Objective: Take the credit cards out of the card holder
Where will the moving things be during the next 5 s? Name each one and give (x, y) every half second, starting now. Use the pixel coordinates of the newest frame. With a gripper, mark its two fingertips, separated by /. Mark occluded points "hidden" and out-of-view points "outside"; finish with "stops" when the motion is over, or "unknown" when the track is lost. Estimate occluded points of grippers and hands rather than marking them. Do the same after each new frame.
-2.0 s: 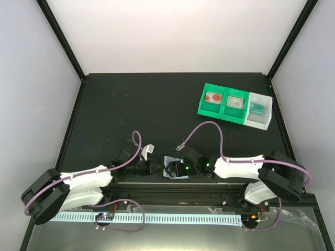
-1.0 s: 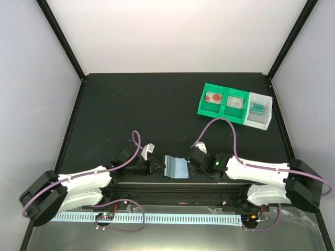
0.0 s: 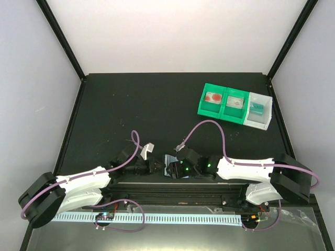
left gripper: (165, 165)/(165, 166) (165, 165)/(165, 166) (164, 166)/(164, 167) (163, 161)/(162, 163) (166, 161)/(166, 162) (170, 163)/(170, 164) (171, 165)/(171, 166) stops
right gripper: (166, 168)/(167, 171) (171, 168)/(172, 171) (184, 168)/(184, 171) (189, 168)/(189, 171) (184, 165)/(184, 168) (182, 166)/(183, 169) stops

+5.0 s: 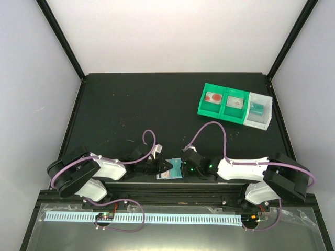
teal VIP card: (176, 168) (176, 168) (176, 168) (175, 167) (173, 167) (170, 166) (164, 161) (161, 153) (163, 152) (165, 153) (169, 159)
left gripper: (173, 166)/(173, 167) (173, 166)/(173, 168) (172, 166)/(172, 167) (171, 166)/(171, 167) (169, 166)/(169, 167) (166, 165)/(166, 166) (160, 160)/(160, 162) (156, 155)/(156, 156) (159, 154)/(159, 155) (159, 154)/(159, 156) (160, 157)/(160, 160)
right gripper: (181, 166)/(181, 169) (181, 166)/(181, 169) (181, 166)/(181, 169) (181, 166)/(181, 169) (181, 166)/(181, 169) (181, 166)/(181, 169) (179, 165)/(180, 168) (173, 160)/(173, 162) (166, 159)/(167, 161) (169, 159)/(169, 161) (174, 165)/(174, 166)

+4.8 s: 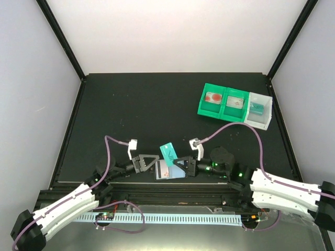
teal VIP card: (169, 154) (170, 168) (170, 177) (170, 176) (171, 167) (169, 152) (168, 150) (181, 141) (205, 126) (229, 111) (248, 106)
left gripper: (159, 156)/(159, 158) (161, 161)/(162, 164) (163, 165)/(164, 169) (164, 166)/(164, 169) (163, 159)/(162, 162) (160, 149)/(160, 150) (159, 147)/(159, 148) (158, 147)/(158, 148) (158, 148)/(158, 150) (158, 150)/(158, 152) (158, 150)/(158, 153)
right gripper: (173, 161)/(173, 162) (176, 173)/(176, 174) (177, 180)/(177, 182) (177, 180)/(177, 181) (178, 170)/(178, 171) (176, 158)/(176, 160) (176, 156)/(176, 158) (188, 147)/(188, 148) (210, 131)/(209, 133) (232, 115)/(231, 117) (248, 107)/(247, 109)

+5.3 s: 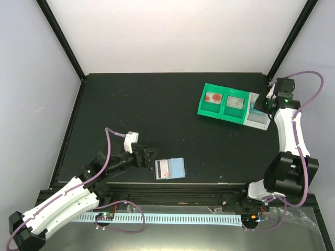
left gripper: (159, 150)/(158, 153) (161, 147)/(161, 151) (164, 145)/(163, 148) (165, 145)/(164, 148) (166, 145)/(165, 148) (167, 145)/(165, 148) (167, 145)/(166, 148) (167, 145)/(166, 148) (167, 148)/(166, 151) (167, 152)/(166, 155) (164, 159)/(163, 161)
right gripper: (254, 106)/(254, 108) (254, 107)/(253, 109) (253, 107)/(252, 109) (252, 108)/(252, 110) (253, 107)/(252, 109) (251, 105)/(251, 108) (254, 101)/(253, 106) (256, 99)/(255, 105) (244, 103)/(244, 108) (227, 111)/(227, 113) (204, 134)/(205, 136)

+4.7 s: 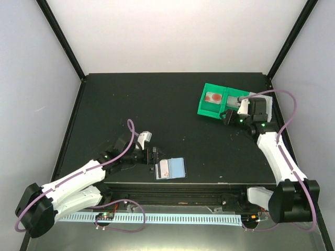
white card with black stripe: (163, 169) (163, 169) (163, 169) (163, 169) (166, 168) (166, 168) (166, 168) (166, 168) (166, 168) (168, 167) (171, 167)
left gripper: (166, 154)/(165, 156) (163, 161)/(162, 162) (160, 163)/(160, 166) (159, 165)/(159, 167) (161, 164)/(161, 166) (161, 165)/(161, 167) (161, 165)/(161, 167) (160, 166)/(160, 168) (160, 166)/(160, 168) (161, 166)/(161, 167) (163, 165)/(163, 167)
right gripper: (220, 114)/(220, 117) (197, 141)/(198, 144) (178, 159)/(179, 161) (175, 165)/(175, 167) (178, 163)/(178, 165) (172, 165)/(173, 167) (170, 166)/(170, 168) (168, 166)/(169, 168) (169, 166)/(170, 168) (171, 166)/(172, 167) (175, 165)/(175, 167)

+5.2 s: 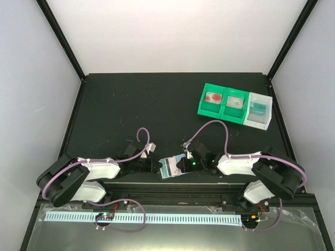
white card with black stripe: (172, 166) (171, 166) (172, 166) (176, 164) (177, 157) (171, 157) (167, 161) (164, 162) (163, 163) (162, 160) (161, 155)
left gripper: (163, 165)/(163, 166) (163, 165)/(163, 166) (163, 164)/(163, 166) (162, 164)/(162, 165) (160, 156)/(160, 160) (158, 151)/(158, 159) (158, 151)/(157, 160) (158, 153)/(157, 162) (158, 156)/(156, 162) (156, 156)/(156, 159) (154, 153)/(154, 155)
right gripper: (176, 165)/(176, 166) (174, 165)/(174, 167) (176, 164)/(176, 166) (180, 162)/(180, 164) (181, 156)/(181, 158) (176, 158)/(177, 159) (172, 164)/(172, 165) (168, 166)/(169, 168) (167, 166)/(167, 168) (168, 163)/(169, 165) (170, 157)/(170, 159)

